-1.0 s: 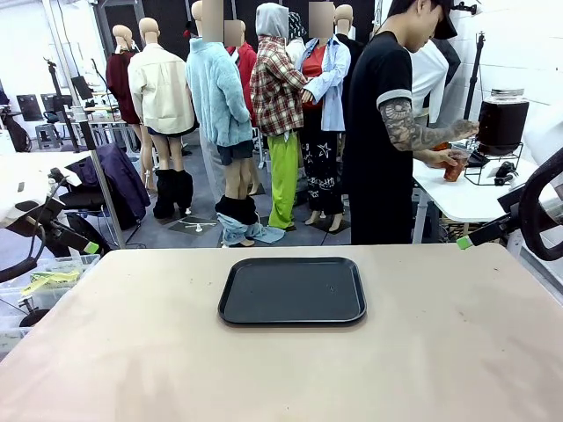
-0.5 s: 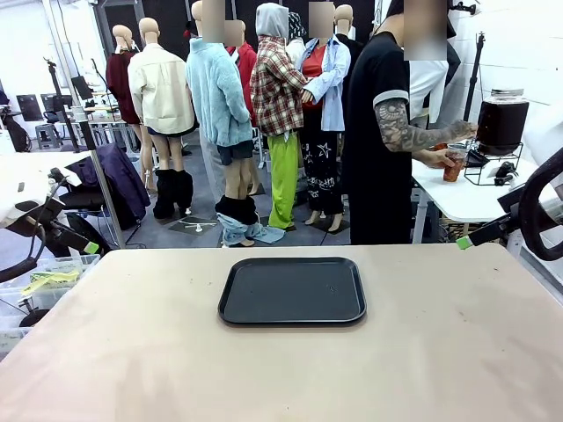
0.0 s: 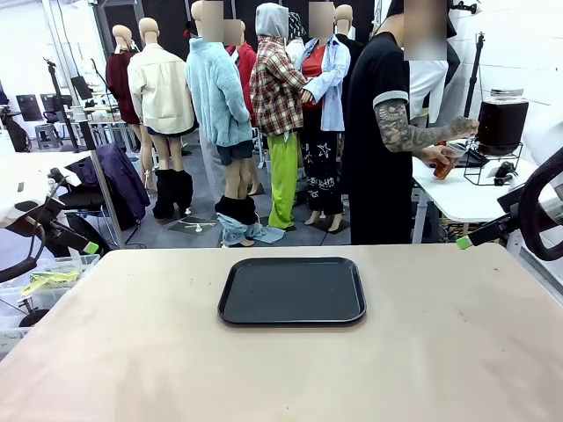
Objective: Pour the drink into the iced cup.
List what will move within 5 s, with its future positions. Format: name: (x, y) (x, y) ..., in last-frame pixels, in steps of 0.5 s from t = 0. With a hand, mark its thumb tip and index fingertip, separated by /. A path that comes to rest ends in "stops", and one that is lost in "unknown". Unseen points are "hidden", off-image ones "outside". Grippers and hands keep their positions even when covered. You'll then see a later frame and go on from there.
clear plastic cup of iced brown drink: (448, 161) (447, 150) (446, 139) (452, 146) stops
hand on the left: (474, 124)/(479, 123) (445, 159)/(447, 162) (416, 194)/(415, 201) (395, 215)/(390, 225) (385, 215)/(381, 224) (332, 231)/(326, 237) (275, 235)/(271, 242) (267, 236)/(262, 241) (249, 240)/(245, 246) (245, 242)/(241, 248) (243, 243)/(238, 249)
hand on the right: (449, 164)/(457, 156) (450, 152)/(456, 145) (451, 140)/(454, 134) (457, 146)/(457, 139) (440, 143)/(438, 132) (395, 179)/(407, 169) (384, 216)/(395, 217) (373, 242)/(381, 247) (353, 243)/(360, 248) (347, 244)/(354, 250) (344, 244)/(351, 251)

